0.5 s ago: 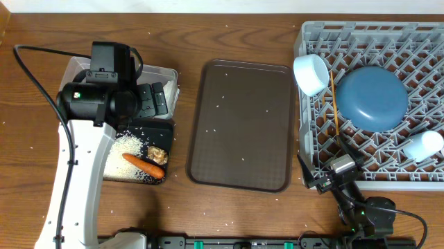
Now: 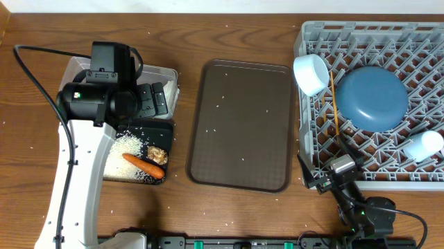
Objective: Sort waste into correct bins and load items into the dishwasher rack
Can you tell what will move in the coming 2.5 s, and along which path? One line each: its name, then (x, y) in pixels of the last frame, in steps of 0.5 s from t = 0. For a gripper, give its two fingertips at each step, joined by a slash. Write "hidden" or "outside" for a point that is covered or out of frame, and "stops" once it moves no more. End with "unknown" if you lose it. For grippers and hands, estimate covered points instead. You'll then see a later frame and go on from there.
robot's left gripper: (122, 108)/(160, 101) (105, 104)/(148, 97) (114, 142)/(152, 137) (126, 143)/(161, 139) stops

